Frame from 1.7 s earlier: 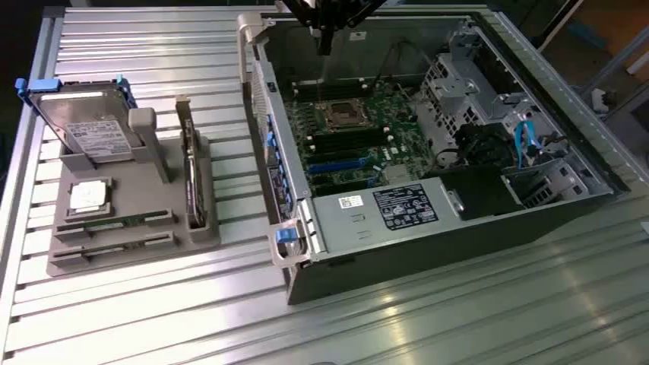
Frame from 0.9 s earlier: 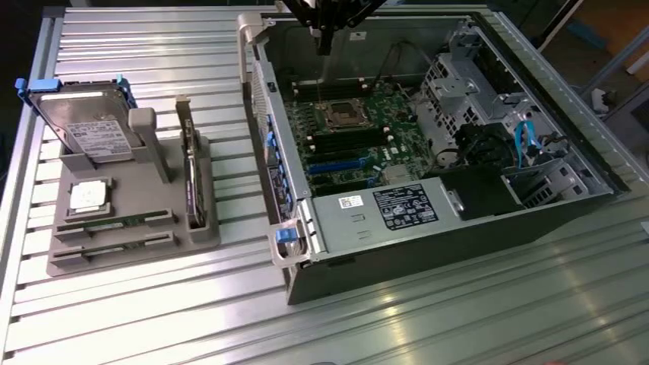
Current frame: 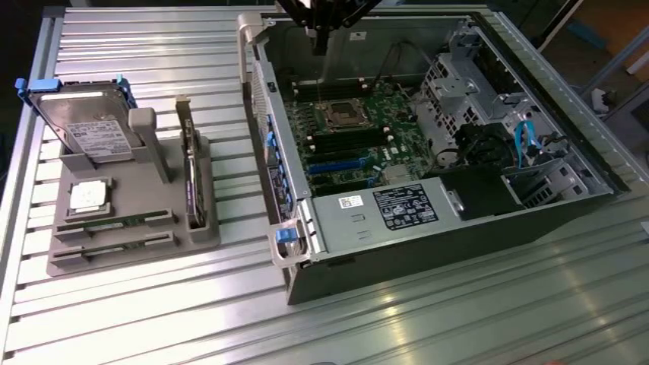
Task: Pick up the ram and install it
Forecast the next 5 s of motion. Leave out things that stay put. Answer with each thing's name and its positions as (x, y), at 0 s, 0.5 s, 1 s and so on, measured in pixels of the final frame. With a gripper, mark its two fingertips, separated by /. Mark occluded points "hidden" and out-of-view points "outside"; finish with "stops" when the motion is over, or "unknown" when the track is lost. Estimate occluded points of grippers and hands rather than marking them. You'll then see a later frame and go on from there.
gripper: (320, 46)/(319, 46) (312, 46)/(312, 47) (306, 47)/(306, 47) (300, 47)/(300, 47) (294, 48)/(293, 48) (287, 48)/(287, 48) (280, 48)/(279, 48) (273, 49)/(272, 49) (266, 49)/(265, 49) (258, 50)/(257, 50) (249, 50)/(248, 50)

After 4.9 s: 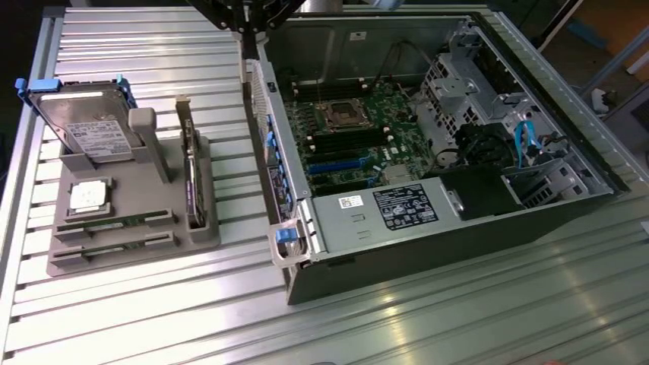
gripper: (251, 50)/(250, 50) (239, 51)/(238, 51) (228, 51)/(227, 51) (221, 52)/(220, 52) (212, 52)/(211, 52) (204, 53)/(203, 53) (195, 53)/(195, 53) (186, 54)/(185, 54) (176, 55)/(175, 55) (164, 55)/(163, 55) (155, 56)/(154, 56)

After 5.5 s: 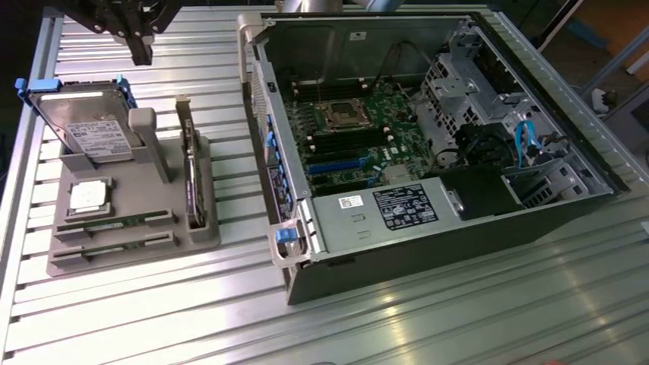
gripper: (146, 56)/(145, 56) (130, 57)/(129, 57) (119, 58)/(118, 58) (104, 59)/(103, 59) (89, 59)/(88, 59) (80, 60)/(79, 60) (80, 60)/(79, 60) (80, 61)/(79, 61) (80, 63)/(79, 63) (80, 67)/(78, 67) (79, 71)/(78, 71)

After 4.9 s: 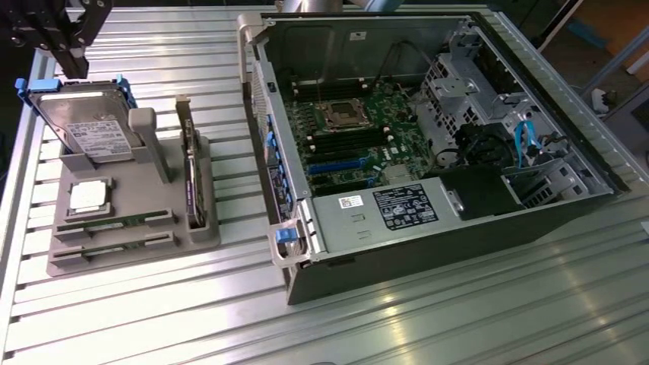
gripper: (79, 70)/(78, 70) (79, 75)/(78, 75) (78, 79)/(77, 79) (78, 84)/(77, 84) (77, 89)/(76, 89) (77, 94)/(76, 94) (76, 101)/(75, 101) (76, 107)/(74, 107) (75, 112)/(74, 113) (75, 118)/(73, 118) (74, 120)/(73, 120)

